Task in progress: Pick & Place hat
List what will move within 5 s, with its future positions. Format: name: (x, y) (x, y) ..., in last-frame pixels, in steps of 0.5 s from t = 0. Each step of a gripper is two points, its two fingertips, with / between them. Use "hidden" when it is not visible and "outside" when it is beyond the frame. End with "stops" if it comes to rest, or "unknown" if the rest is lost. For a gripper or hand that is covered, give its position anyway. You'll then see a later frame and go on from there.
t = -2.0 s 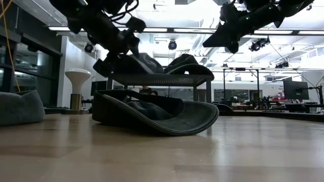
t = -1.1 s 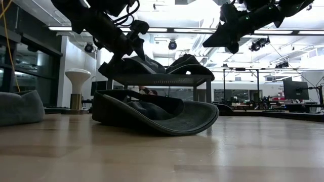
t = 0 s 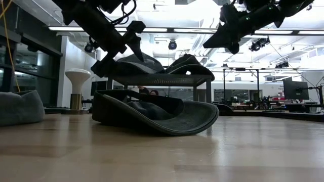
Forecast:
robot's left gripper: (132, 72)/(142, 61) (134, 74)/(144, 63) (132, 74)/(142, 63) (125, 64)/(137, 50) (117, 51)/(129, 35) (110, 38)/(122, 20) (105, 21)/(114, 3) (104, 17)/outside (104, 16)/outside (106, 22)/(114, 2) (107, 23)/(115, 4)
robot's right gripper: (203, 46)/(203, 46) (203, 47)/(203, 47) (204, 49)/(204, 49) (204, 41)/(204, 41) outside outside (175, 1)/(173, 5) outside (184, 27)/(185, 33) (206, 67)/(209, 74) (200, 87)/(204, 94)

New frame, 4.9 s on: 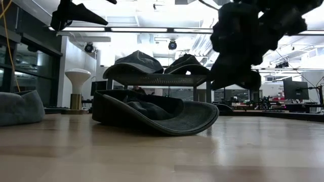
black baseball cap: (153, 112) (148, 109) (148, 111) (144, 112) (146, 103) (155, 56) (185, 25) (194, 11) hidden hidden hidden
robot's left gripper: (107, 23)/(115, 4) (107, 23)/(115, 4) (106, 23)/(114, 3) (106, 24)/(114, 4) (107, 23)/(115, 3) outside outside outside outside outside outside
robot's right gripper: (205, 82)/(208, 89) (194, 104)/(199, 111) (197, 107)/(202, 114) (186, 99)/(191, 107) (179, 112)/(181, 115) (198, 66)/(198, 67) (222, 29)/(222, 29) (224, 20)/(224, 20) outside outside outside

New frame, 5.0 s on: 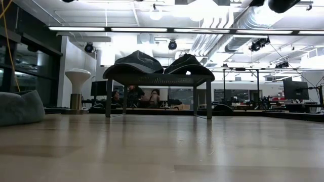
black baseball cap: hidden hidden hidden hidden hidden hidden hidden hidden (195, 0) (191, 1) (187, 2)

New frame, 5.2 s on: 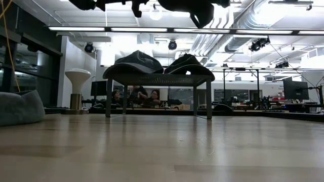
black baseball cap: (186, 3) (187, 3) (188, 1) (188, 1) (189, 1) (190, 1) (192, 0) stops
robot's right gripper: outside/(198, 3) (195, 2)/(196, 2) (196, 8)/(196, 5) (193, 7)/(194, 5) (193, 6)/(193, 5) (197, 1)/(200, 1) outside/(207, 4) outside/(198, 7) outside outside outside/(205, 4)

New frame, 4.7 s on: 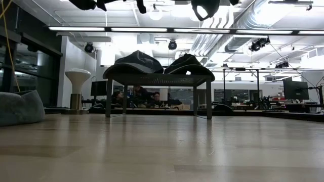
robot's right gripper: outside outside/(202, 8) outside/(192, 8) outside/(188, 8) outside/(191, 5) outside/(202, 4) outside/(205, 6) (205, 8)/(207, 12) (199, 5)/(198, 13) outside/(189, 0) outside

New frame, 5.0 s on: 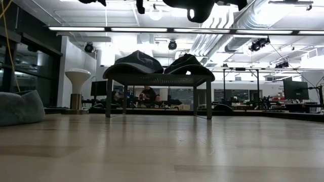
black baseball cap: (189, 1) (186, 4) (185, 4) (183, 4) (183, 5) (181, 6) (177, 8) (175, 8) (175, 6) (176, 4) (177, 4)
robot's left gripper: outside outside (161, 6)/(161, 5) outside outside outside outside outside outside outside outside
robot's right gripper: outside outside outside outside outside outside outside/(203, 1) outside/(198, 3) (194, 2)/(196, 6) outside outside

